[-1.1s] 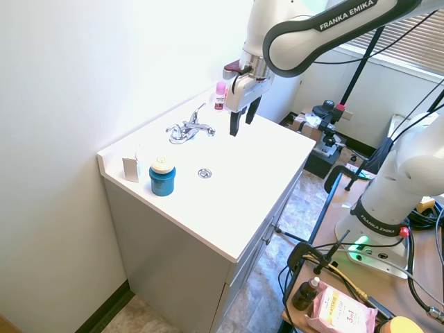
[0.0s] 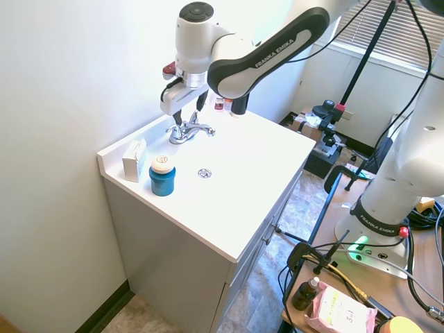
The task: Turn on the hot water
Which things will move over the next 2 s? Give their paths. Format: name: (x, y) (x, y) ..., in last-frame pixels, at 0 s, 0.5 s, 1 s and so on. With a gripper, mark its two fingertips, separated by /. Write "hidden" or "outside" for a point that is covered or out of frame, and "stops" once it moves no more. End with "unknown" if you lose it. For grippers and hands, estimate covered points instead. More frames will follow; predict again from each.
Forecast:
robot gripper: (180, 125)/(198, 111) (169, 128)/(188, 113) (174, 132)/(193, 118) (184, 135)/(202, 123) (191, 138)/(210, 128)

